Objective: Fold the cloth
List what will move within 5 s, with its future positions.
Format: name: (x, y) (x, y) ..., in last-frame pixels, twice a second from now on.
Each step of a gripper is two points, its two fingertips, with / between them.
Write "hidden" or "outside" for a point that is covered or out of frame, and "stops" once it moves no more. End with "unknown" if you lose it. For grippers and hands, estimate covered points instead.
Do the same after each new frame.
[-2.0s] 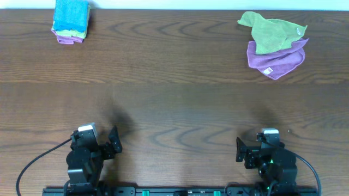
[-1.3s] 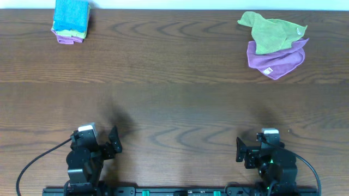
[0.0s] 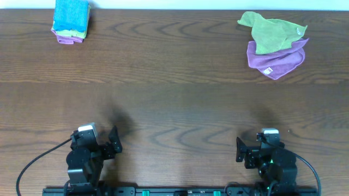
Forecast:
robot's right gripper: (238, 139)/(265, 137) (239, 126)/(267, 124) (251, 110)/(277, 115) (271, 83)/(292, 97) (268, 51)/(286, 63) (264, 68)/(284, 78) (259, 76)/(283, 74) (264, 76)/(278, 74) (272, 76)/(272, 76) (278, 64)/(278, 64) (267, 62)/(282, 61)

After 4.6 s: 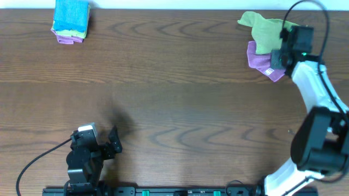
purple cloth: (276, 59) (276, 60) (276, 61) (272, 50) (227, 41) (164, 56) (160, 70) (155, 84) (157, 93) (164, 98) (165, 101)
green cloth: (272, 33) (272, 33) (272, 33) (269, 29) (257, 30) (245, 39) stops
robot's right gripper: (284, 54)/(284, 54) (262, 67)/(276, 67) (267, 72)/(270, 72) (271, 64)/(271, 64) (226, 14)/(226, 14) (192, 27)/(192, 27) (185, 34)/(185, 34) (144, 49)/(144, 49) (181, 57)/(207, 52) (172, 90)/(185, 83) (169, 95)/(180, 88)

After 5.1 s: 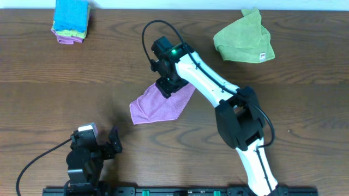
purple cloth: (165, 101) (165, 101) (165, 101) (166, 101) (171, 101) (174, 102) stops
robot's left gripper: (90, 132)/(115, 127) (90, 132)/(115, 127) (90, 132)/(115, 127) (90, 132)/(115, 127) (90, 132)/(115, 127) (90, 132)/(115, 127) (92, 131)/(117, 127) (104, 121)/(126, 121) (124, 108)/(145, 110) (126, 90)/(148, 99) (129, 93)/(146, 102)
robot's right gripper: (164, 96)/(175, 88) (169, 98)/(179, 90) (174, 96)/(179, 91) (185, 102)/(185, 102) (184, 124)/(203, 109) (177, 101)/(177, 101) (193, 89)/(193, 89) (201, 135)/(201, 135) (216, 119)/(216, 119) (225, 117)/(225, 117) (225, 116)/(225, 116)

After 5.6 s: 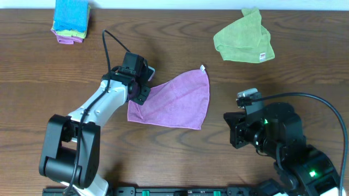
purple cloth: (174, 102) (168, 96) (158, 88) stops
robot's left gripper: (139, 93)/(139, 93) (133, 66)/(133, 66) (100, 58)/(125, 60) (106, 79)/(131, 76) (114, 85)/(138, 82) (114, 84)/(138, 80) (114, 84)/(138, 80) (111, 93)/(135, 90) (117, 115)/(140, 111) (125, 127)/(145, 118) (133, 123)/(135, 122)
robot's right gripper: (224, 116)/(225, 116) (220, 111)/(220, 111) (215, 109)/(218, 108) (210, 93)/(225, 91) (194, 95)/(204, 93) (186, 101)/(195, 100) (186, 108)/(193, 109) (188, 104)/(195, 103) (200, 104)/(210, 105) stops

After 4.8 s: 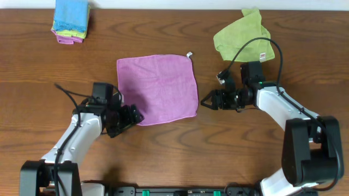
robot's left gripper: (127, 128)/(143, 118) (134, 118)/(135, 117) (134, 116)/(135, 116) (134, 112)/(135, 111) stops
robot's right gripper: (202, 103)/(212, 103) (201, 104)/(213, 104) (193, 103)/(201, 104) (185, 110)/(191, 112) (192, 108)/(196, 110) (193, 110)/(193, 110) (193, 109)/(196, 111) (195, 107)/(201, 109) (192, 97)/(200, 99) (186, 113)/(192, 116) (187, 109)/(191, 113)

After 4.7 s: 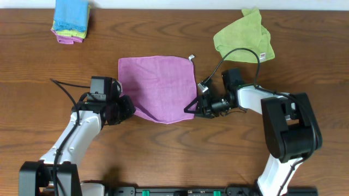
purple cloth: (158, 88) (158, 88) (158, 88) (158, 88) (158, 88) (157, 84) (157, 80) (156, 71) (156, 66) stops
robot's left gripper: (134, 110)/(134, 109) (134, 110)/(134, 109) (134, 110)/(134, 109) (134, 110)/(134, 109) (134, 111)/(134, 111) (134, 111)/(134, 111) (130, 89)/(130, 89) (125, 70)/(125, 70) (119, 49)/(119, 49) (118, 63)/(119, 63) (121, 69)/(122, 69)
robot's right gripper: (185, 111)/(190, 114) (189, 106)/(193, 110) (190, 106)/(192, 108) (184, 111)/(187, 113) (186, 109)/(188, 111) (187, 111)/(188, 112) (185, 97)/(185, 97) (188, 64)/(188, 64) (184, 43)/(184, 43) (183, 55)/(183, 55) (188, 65)/(188, 65)

